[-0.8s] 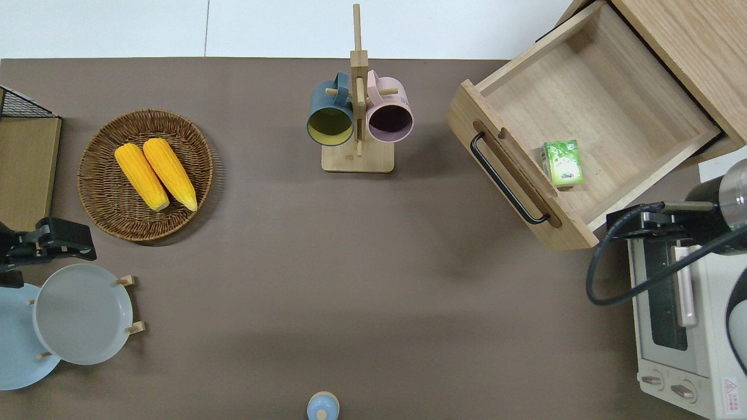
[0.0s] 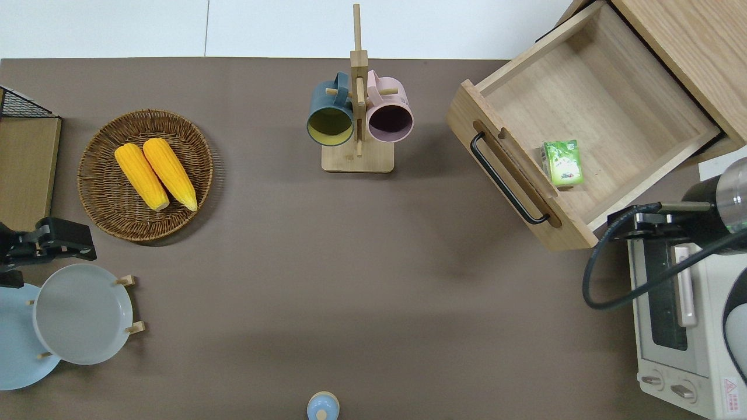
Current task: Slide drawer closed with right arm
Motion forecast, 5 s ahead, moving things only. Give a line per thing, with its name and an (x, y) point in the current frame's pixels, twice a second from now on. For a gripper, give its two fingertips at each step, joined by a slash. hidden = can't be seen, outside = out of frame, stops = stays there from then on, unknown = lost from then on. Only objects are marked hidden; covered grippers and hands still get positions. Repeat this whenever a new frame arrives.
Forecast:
wooden drawer with black handle: (586, 125) (586, 125) (586, 125) (586, 125) (586, 125) (586, 125) (586, 125) (586, 125) (597, 117) (624, 97) (659, 73)
right gripper: (610, 217)/(610, 231) (590, 220)/(594, 235) (558, 224)/(566, 240) (506, 230)/(517, 244) (491, 221)/(501, 233) (483, 209)/(493, 221) (490, 196)/(499, 207) (503, 181)/(512, 193) (518, 167)/(527, 178) (546, 147)/(555, 158) (583, 123)/(592, 134)

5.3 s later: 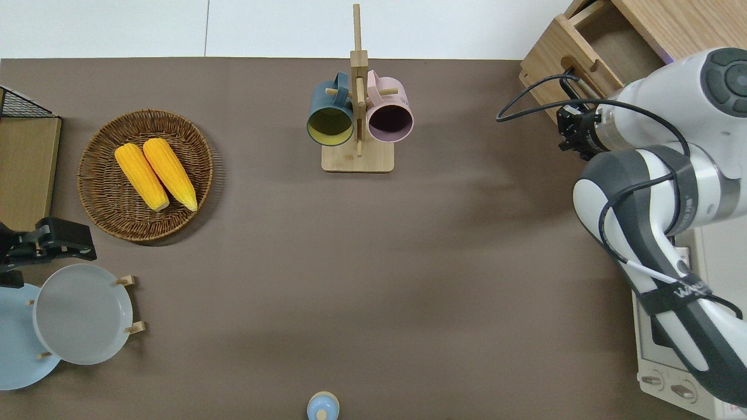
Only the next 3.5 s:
wooden drawer with black handle: (678, 60) (694, 48) (710, 37) stops
right gripper: (602, 110)/(612, 121) (620, 99)/(630, 111) (638, 89)/(648, 101) (641, 87)/(650, 99) (636, 90)/(646, 102) (603, 115)/(612, 127) (567, 155)/(574, 168) (576, 191)/(581, 205)

